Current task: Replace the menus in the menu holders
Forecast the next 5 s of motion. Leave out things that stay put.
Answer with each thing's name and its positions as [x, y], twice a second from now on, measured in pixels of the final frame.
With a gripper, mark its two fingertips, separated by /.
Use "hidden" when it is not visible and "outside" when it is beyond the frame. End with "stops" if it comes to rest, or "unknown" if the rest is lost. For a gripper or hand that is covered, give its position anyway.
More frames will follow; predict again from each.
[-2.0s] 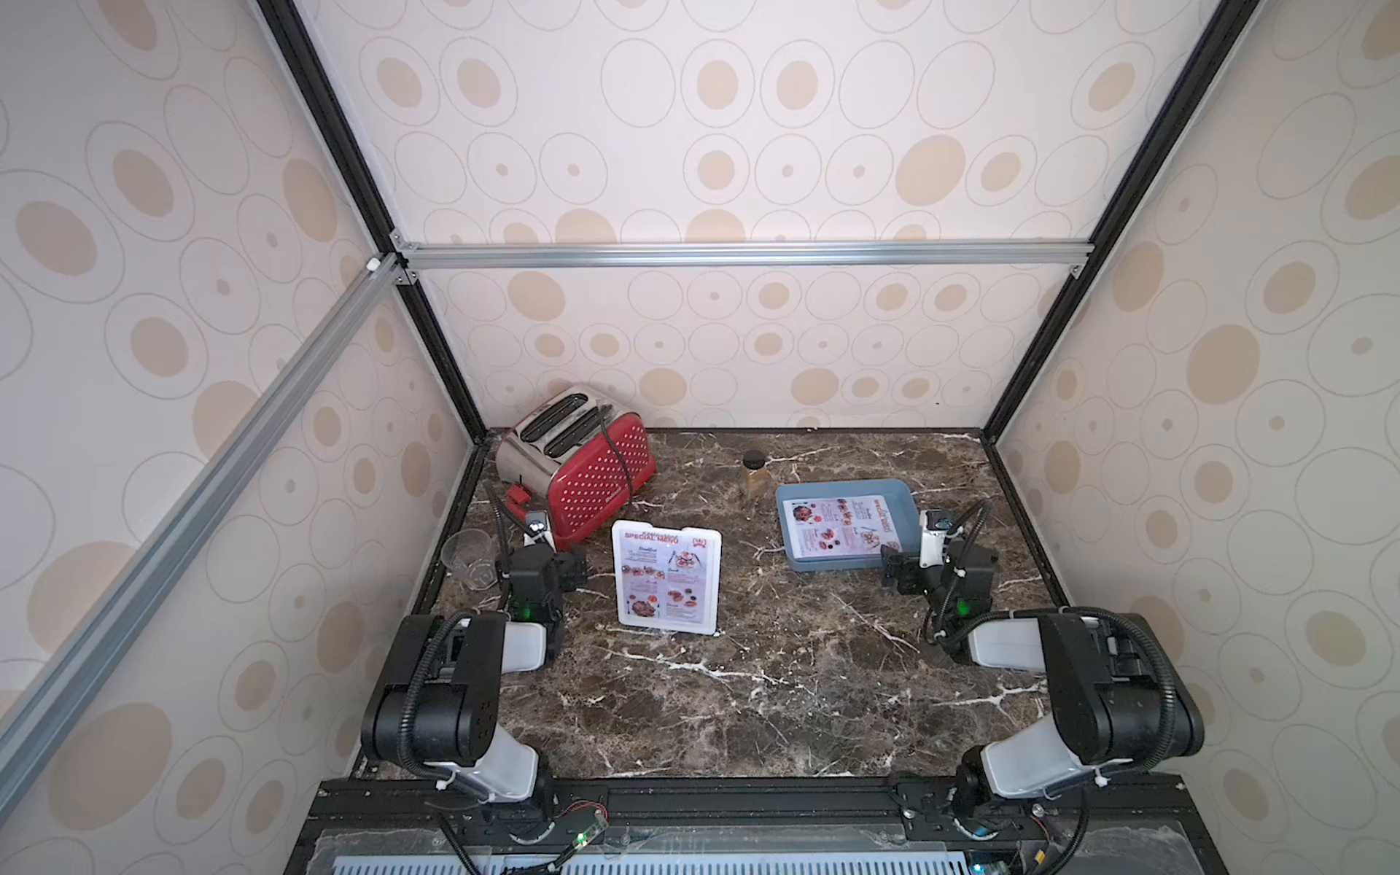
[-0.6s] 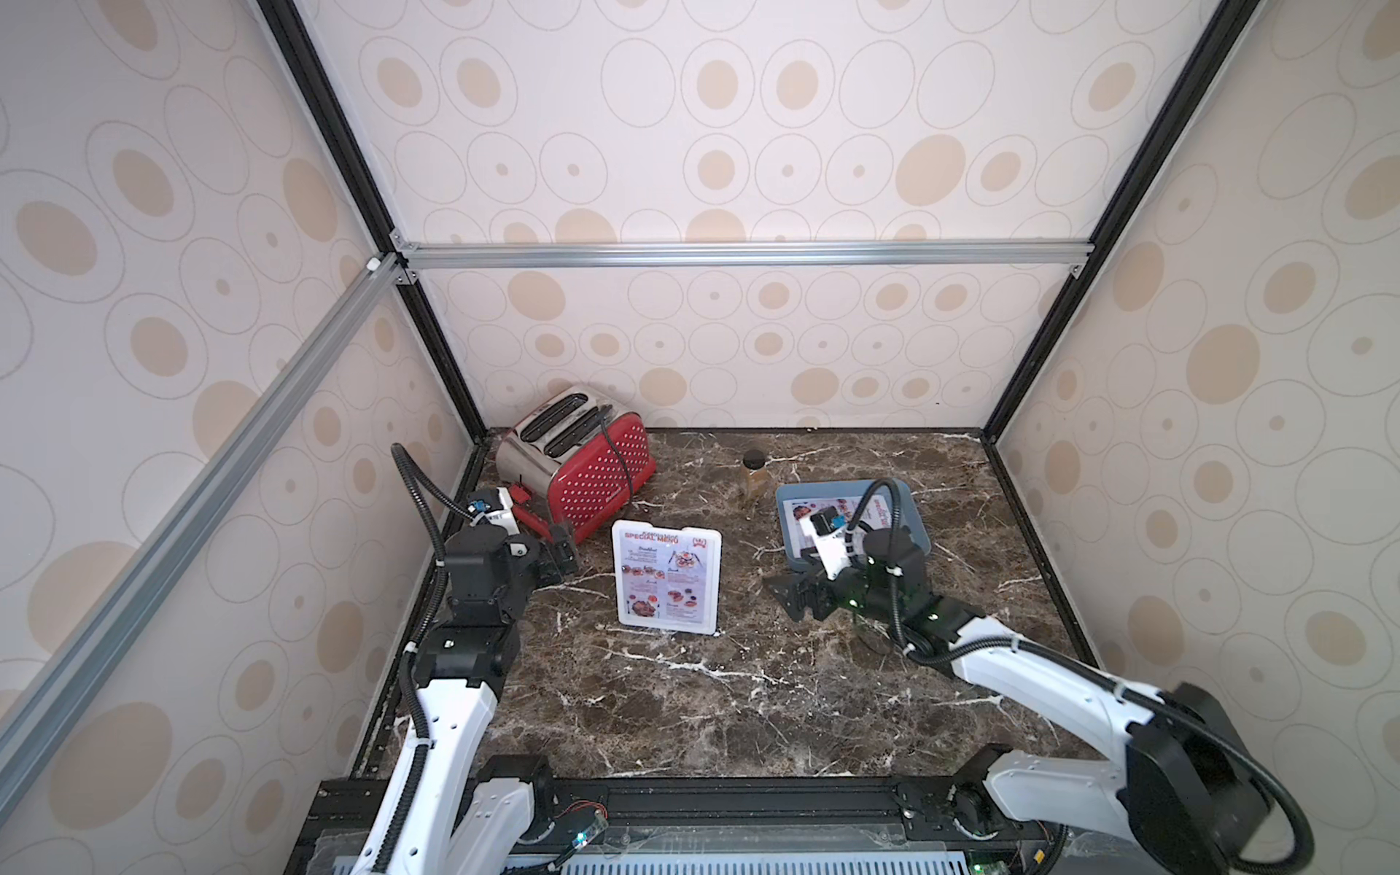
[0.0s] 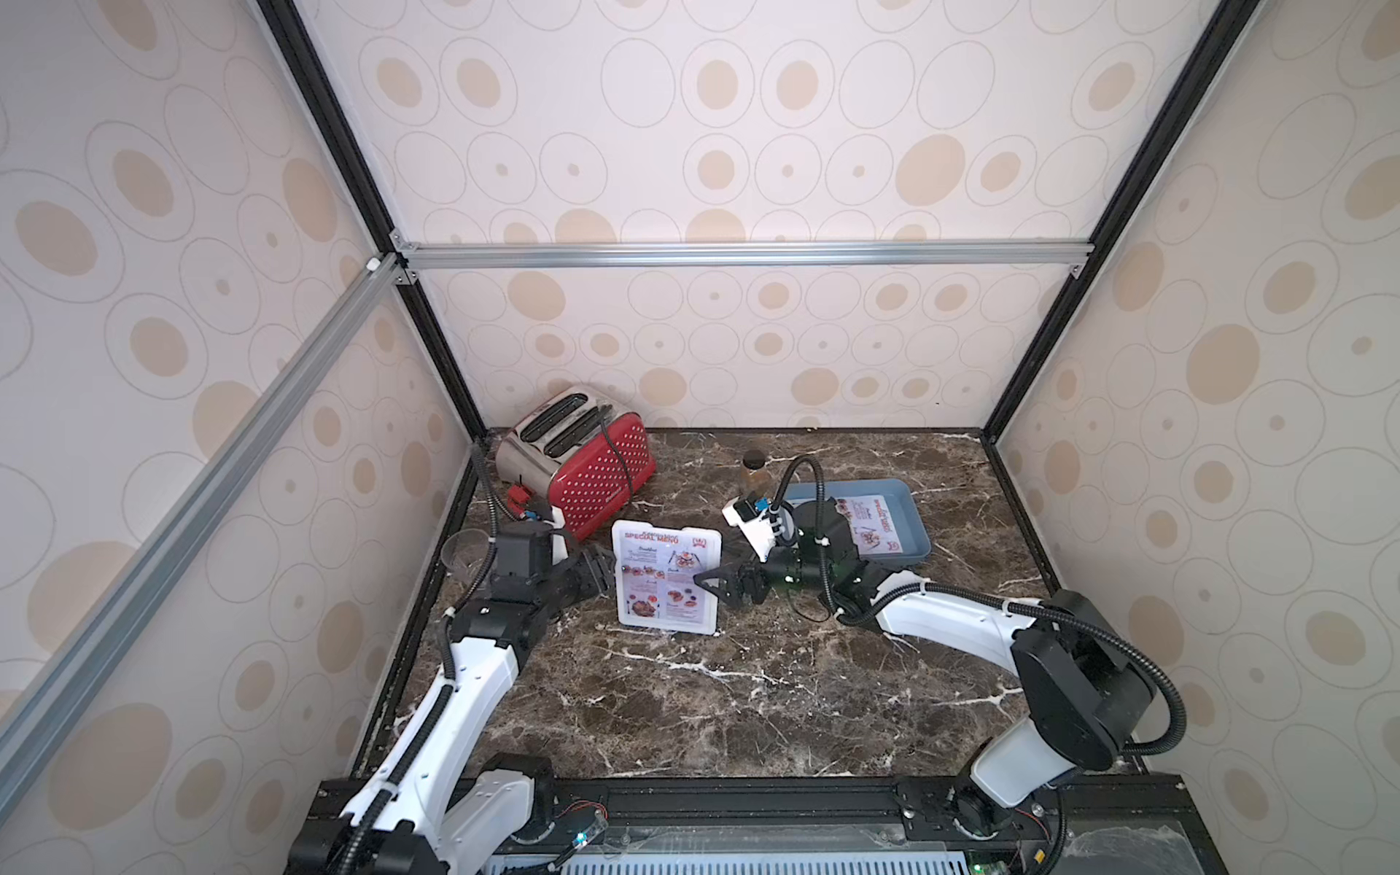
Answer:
left gripper: [604, 556]/[610, 580] [623, 553]/[631, 575] [642, 550]/[648, 570] [658, 549]/[663, 569] [652, 545]/[656, 564] [652, 547]/[656, 567] [653, 549]/[657, 569] [658, 551]/[661, 570] [662, 551]/[664, 571] stops
right gripper: [693, 577]/[704, 588] [693, 602]/[703, 612] [705, 560]/[715, 573] [685, 525]/[696, 538] [672, 521]/[682, 529] [665, 523]/[676, 529] [662, 523]/[673, 530] [660, 524]/[670, 531] [658, 525]/[669, 532] [677, 491]/[686, 518] [702, 500]/[710, 525]

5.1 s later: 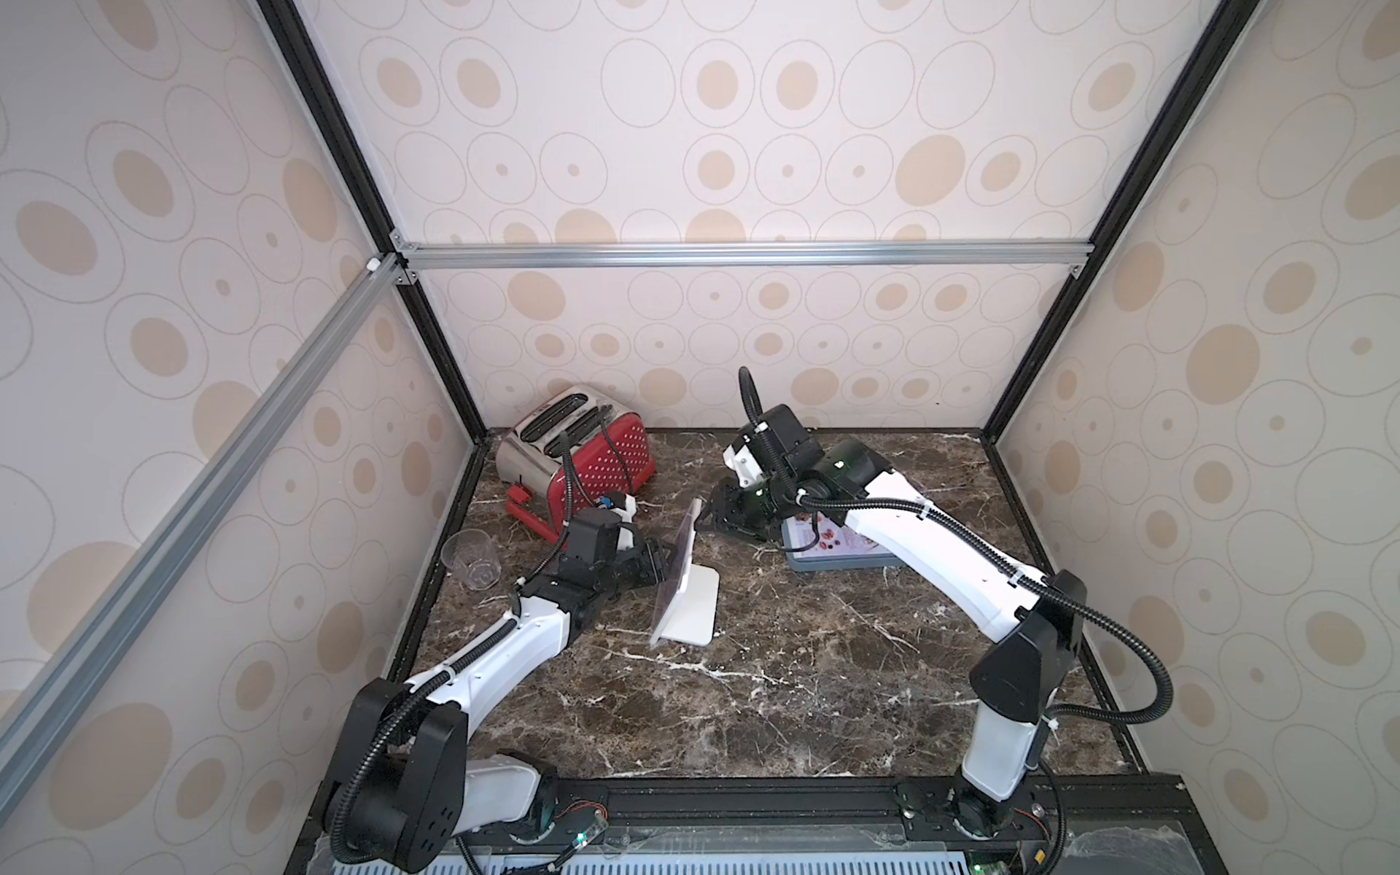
printed special menu sheet: [678, 567] [678, 567] [678, 567] [679, 564] [680, 562] [695, 539] [719, 500] [780, 501] [798, 544] [789, 581] [786, 558]
left gripper: [674, 551]/[669, 571] [675, 551]/[671, 571] [676, 551]/[672, 571] [677, 551]/[673, 571] [678, 551]/[674, 571] [672, 537]/[668, 560] [663, 512]/[658, 542] [689, 468]/[679, 506] [738, 467]/[724, 509] [756, 490]/[750, 537] [758, 494]/[755, 539]
right gripper: [707, 503]/[715, 527] [693, 520]/[701, 536] [682, 535]/[688, 542] [682, 537]/[687, 541] [682, 536]/[687, 540] [701, 516]/[705, 522] [733, 484]/[735, 492] [801, 504]/[804, 510] [824, 533]/[828, 540] stops

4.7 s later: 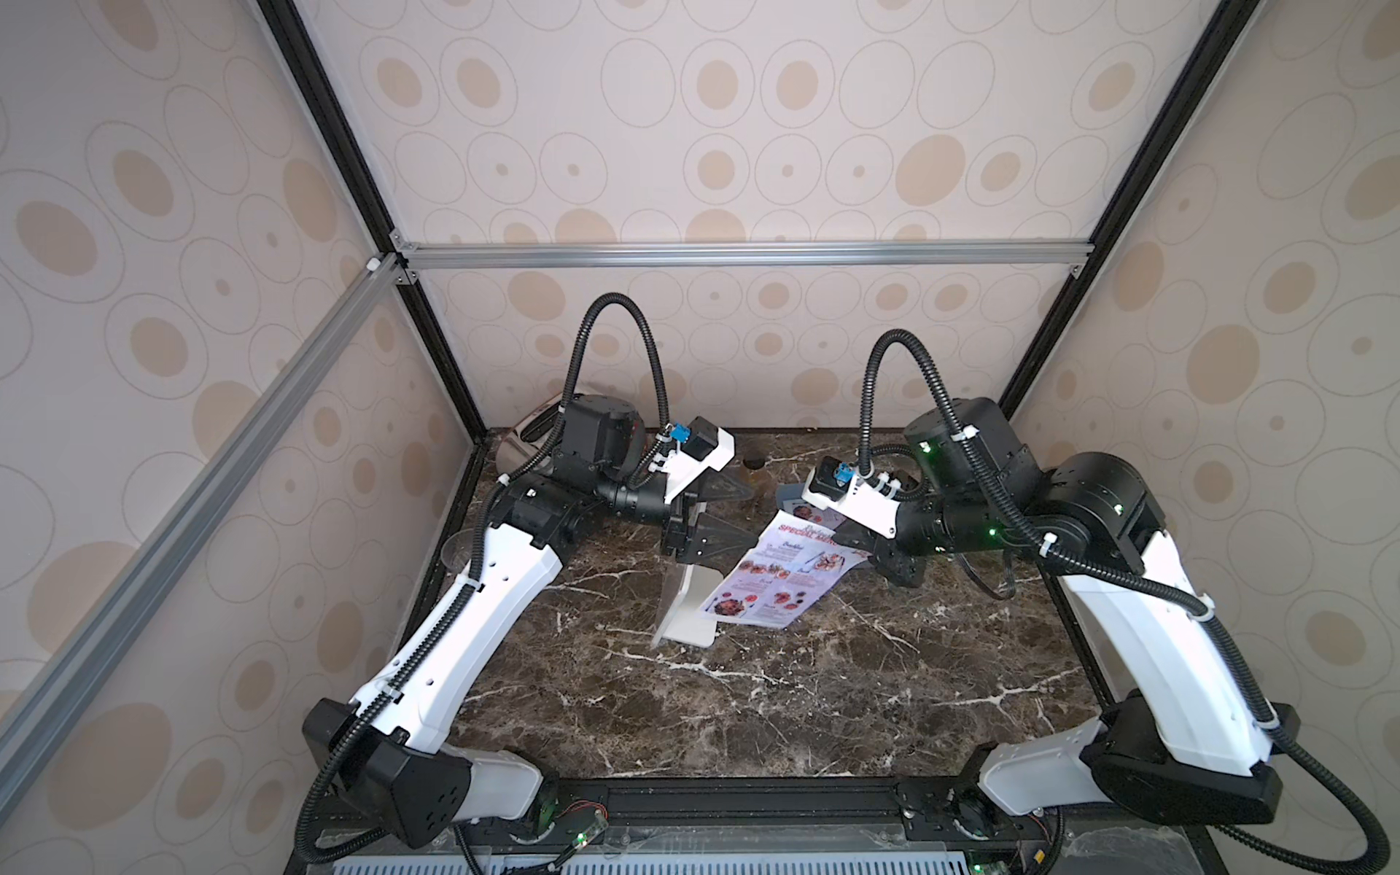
printed special menu sheet: [785, 573] [787, 545] [782, 530] [734, 518] [617, 549] [594, 566] [614, 616] [603, 639] [597, 647] stops
left gripper: [759, 492]/[752, 540] [757, 495]/[757, 537] [755, 507]/[756, 524] [713, 510]/[713, 517] [607, 540]/[607, 548] [601, 553]/[601, 560] [609, 575]/[609, 581] [588, 597]/[588, 604] [582, 591]/[579, 615] [562, 547]/[557, 580] [675, 459]/[667, 491]
right gripper: [831, 534]/[836, 540] [821, 527]/[826, 534] [815, 521]/[820, 527] [824, 521]/[834, 532] [819, 521]/[832, 536] [812, 515]/[825, 532] [807, 518]/[820, 536] [809, 518]/[823, 536] [809, 515]/[824, 534] [833, 503]/[850, 527] [859, 509]/[865, 531]

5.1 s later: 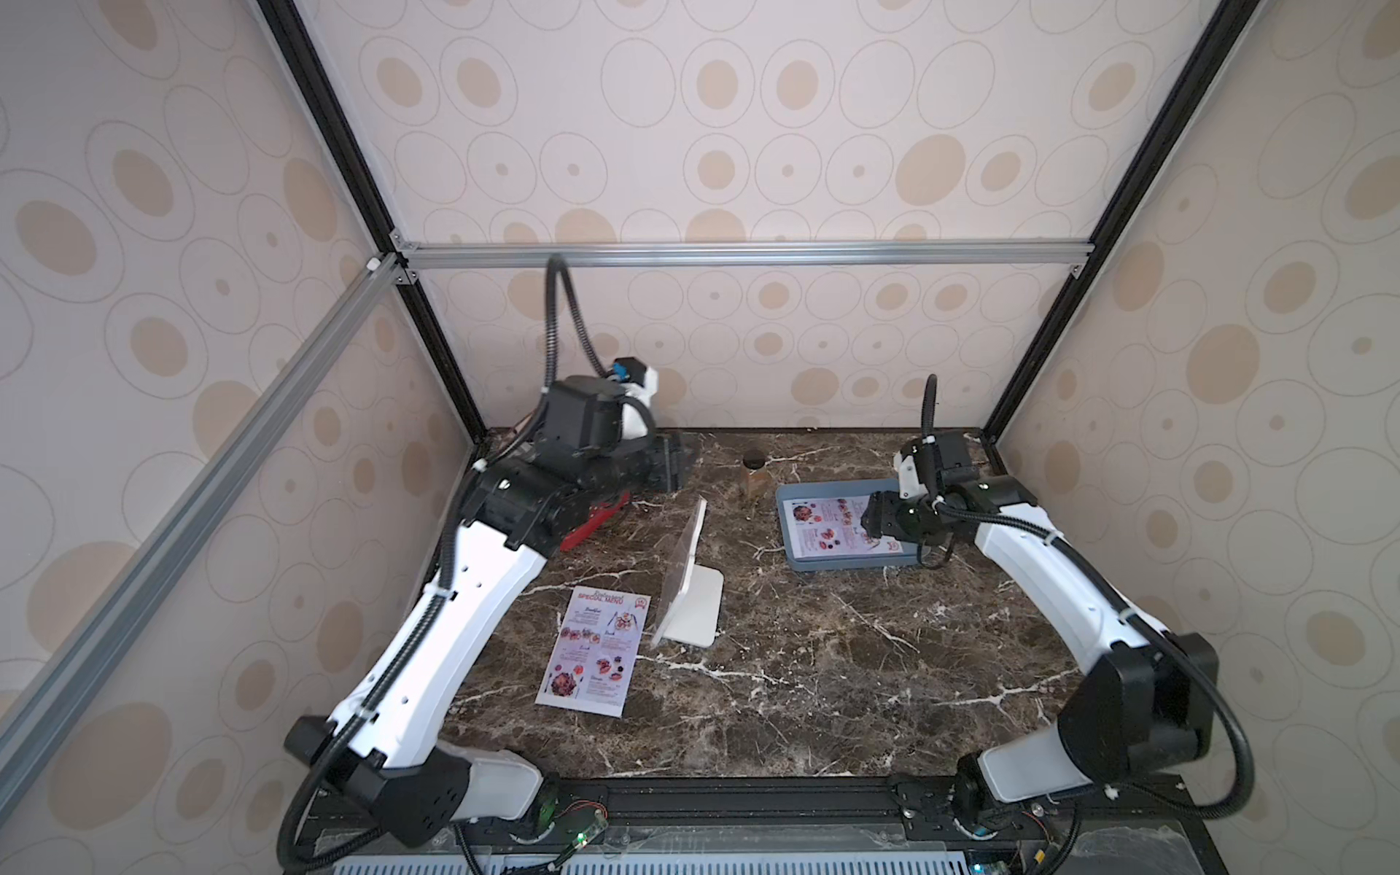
left gripper: [693, 446]/[685, 479] [784, 501]/[768, 527] [829, 525]/[809, 544] [827, 536]/[807, 556] [825, 537]/[806, 557] [825, 538]/[805, 558] [823, 530]/[804, 550] [836, 526]/[822, 551] [849, 527]/[840, 556] [851, 527]/[844, 551] [851, 529]/[847, 545]

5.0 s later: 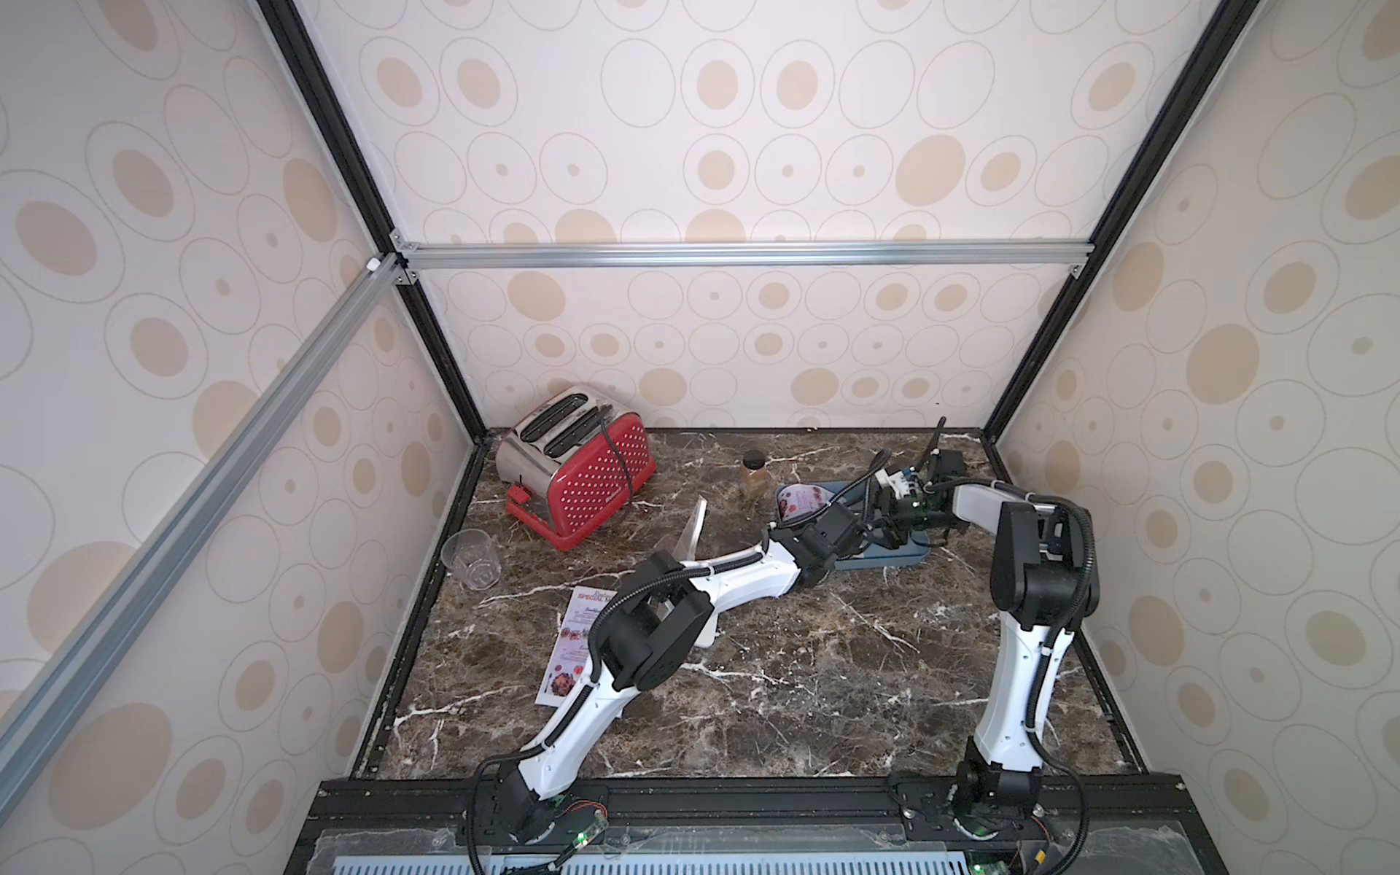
printed special menu sheet: [822, 518] [824, 518] [826, 513] [832, 507] [849, 498] [861, 486] [866, 482] [869, 476] [878, 471] [895, 446] [783, 493]
left gripper: [851, 529]/[847, 545] [851, 529]/[850, 538] [854, 523]/[854, 529] [857, 510]/[857, 517] [859, 502]/[859, 509] [858, 495]/[858, 501] [857, 492]/[857, 499] [856, 490]/[857, 500] [843, 486]/[850, 508] [782, 490]/[778, 520] [671, 484]/[668, 510]
right gripper: [853, 514]/[860, 532] [881, 478]/[889, 506] [909, 484]/[928, 525] [909, 488]/[921, 537] [903, 505]/[897, 561] [879, 494]/[866, 548] [879, 468]/[870, 533] [885, 462]/[882, 514] [879, 463]/[883, 479] [879, 442]/[882, 448] [773, 495]/[776, 501]

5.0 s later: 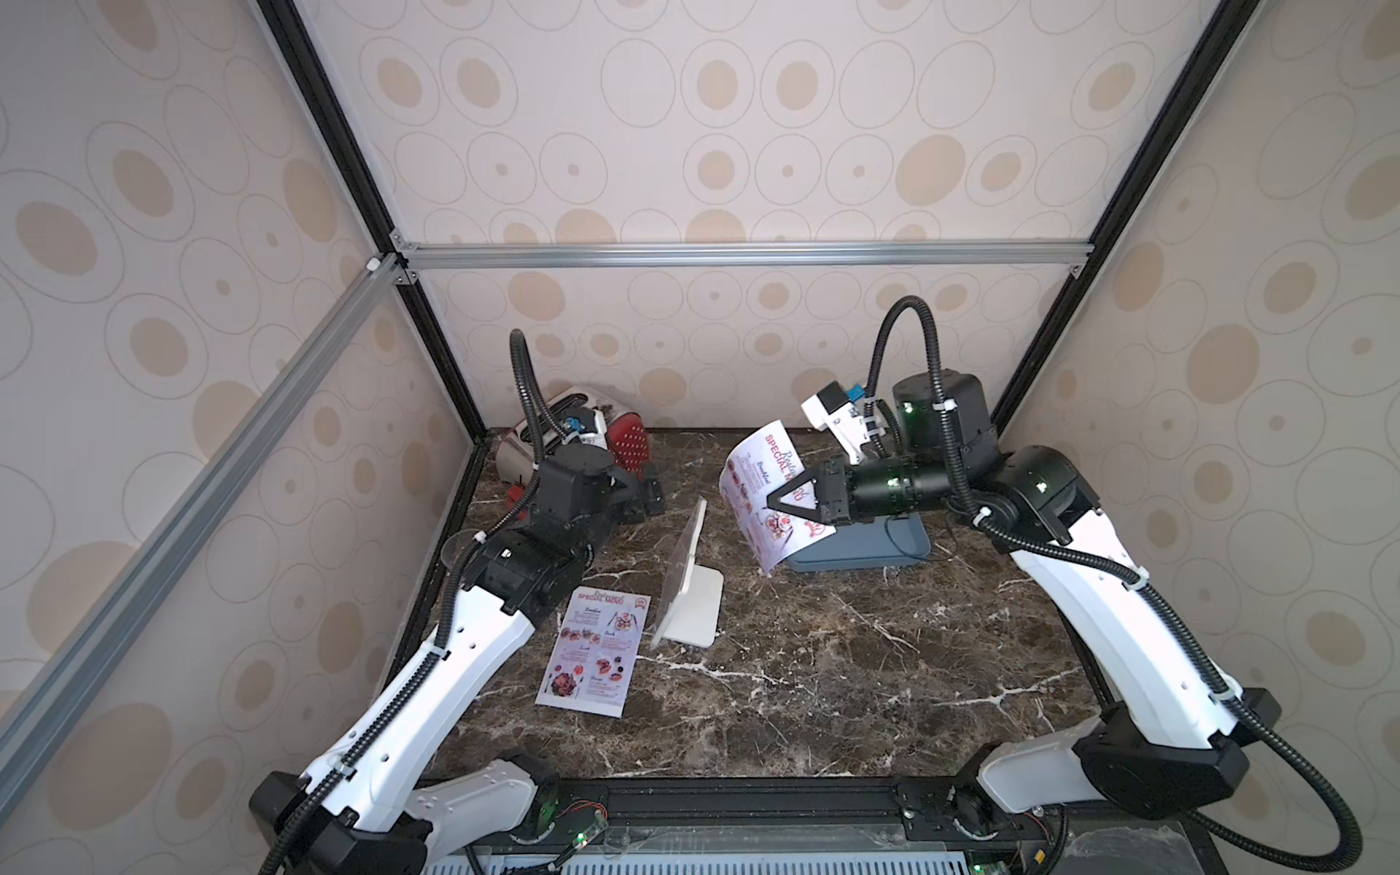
printed special menu sheet: [774, 497] [705, 525] [732, 514] [743, 516] [745, 520] [750, 519] [744, 521] stops
left gripper: [663, 483]/[661, 510] [636, 526]/[634, 554] [638, 530]/[639, 560] [660, 526]/[662, 554] [671, 525]/[671, 553] stops
right gripper: [766, 499]/[768, 505] [712, 520]/[714, 527] [742, 510]/[744, 516] [758, 511]/[760, 518] [762, 514]/[765, 520] [767, 512]/[769, 519] [759, 516]/[761, 523] [759, 514]/[761, 521] [764, 517]/[766, 524] [761, 515]/[763, 522] [750, 511]/[753, 518]

